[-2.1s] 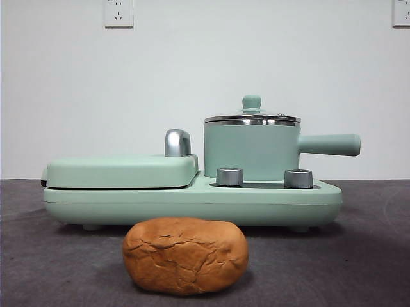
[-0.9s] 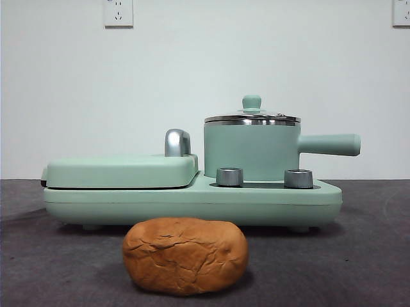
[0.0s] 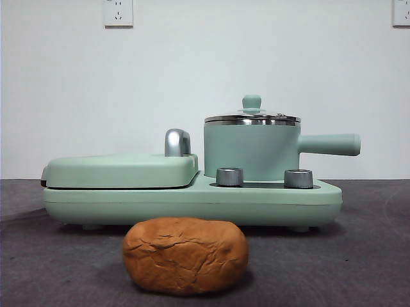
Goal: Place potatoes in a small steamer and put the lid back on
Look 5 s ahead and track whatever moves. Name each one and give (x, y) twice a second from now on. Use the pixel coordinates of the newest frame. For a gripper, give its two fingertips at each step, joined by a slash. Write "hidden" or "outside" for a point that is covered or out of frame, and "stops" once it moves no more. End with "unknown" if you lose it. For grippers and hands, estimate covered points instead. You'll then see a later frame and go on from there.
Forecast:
glass lid with green knob: (252, 113) (252, 113) (252, 113) (252, 113) (252, 113) (252, 113) (252, 113) (251, 112) (243, 96) (215, 32) (147, 17)
left gripper: outside outside outside (185, 53)/(212, 41) (223, 81)/(252, 72) (238, 103)/(269, 99) (252, 107)/(268, 105) (254, 105)/(267, 104) (247, 87)/(259, 85) (217, 19)/(230, 17) (146, 0)/(165, 0)
right gripper: outside (362, 3)/(381, 3) (361, 2)/(383, 4) (361, 1)/(383, 5) (361, 1)/(384, 5) (361, 1)/(384, 5) (362, 3)/(385, 8) (363, 4)/(386, 10) (363, 4)/(386, 10) (363, 5)/(385, 10) (345, 4)/(363, 13)

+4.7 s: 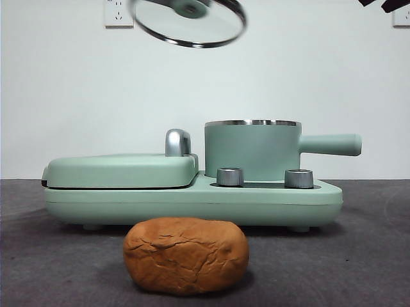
glass lid with green knob: (189, 15) (111, 18) (66, 13) (57, 9) stops
brown potato: (185, 256) (185, 256) (185, 256) (185, 256) (185, 256) (206, 225) (267, 86) (270, 63) (257, 106) hidden hidden
left gripper: (183, 0)/(200, 0) (115, 0)/(135, 0) outside outside outside outside outside outside outside outside outside
right gripper: (363, 5)/(385, 11) (327, 4)/(342, 16) (252, 76)/(264, 91) (206, 182)/(221, 176) (188, 254)/(207, 237) (209, 236)/(224, 221) (257, 86)/(289, 84) (259, 61)/(293, 61) (249, 107)/(274, 105) (246, 135)/(269, 133) (253, 86)/(284, 91)

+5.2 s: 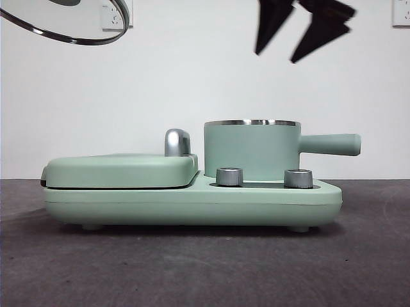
glass lid with green knob: (59, 7) (62, 10) (93, 28) (168, 57) (215, 80) (238, 99) (251, 104) (252, 112) stops
left gripper: outside outside (101, 13)/(120, 12) (173, 45)/(189, 42) (219, 69)/(232, 66) (241, 90)/(253, 88) (254, 95)/(266, 93) (255, 106)/(267, 103) (253, 107)/(268, 105) (239, 101)/(267, 97) (224, 67)/(250, 54)
right gripper: (258, 54)/(293, 62) (329, 70)/(370, 79) (382, 66)/(409, 76) (397, 54)/(409, 65) (399, 57)/(409, 67) (401, 61)/(409, 71) (403, 62)/(409, 73) (404, 62)/(409, 73) (405, 65)/(409, 76) stops

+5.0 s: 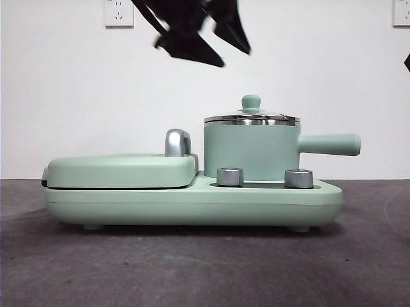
left gripper: (224, 65)/(249, 52) (165, 58)/(193, 40) (85, 79)/(116, 57) (38, 76)/(67, 52) (44, 64)/(49, 57) (33, 50)/(37, 44) outside outside outside outside outside
right gripper: (406, 66)/(409, 77) (386, 66)/(409, 82) (327, 78)/(366, 96) (291, 87)/(324, 102) (299, 78)/(305, 84) (299, 77)/(304, 83) (299, 77)/(304, 82) (299, 77)/(304, 82) (299, 77)/(304, 82) (371, 67)/(377, 73) outside

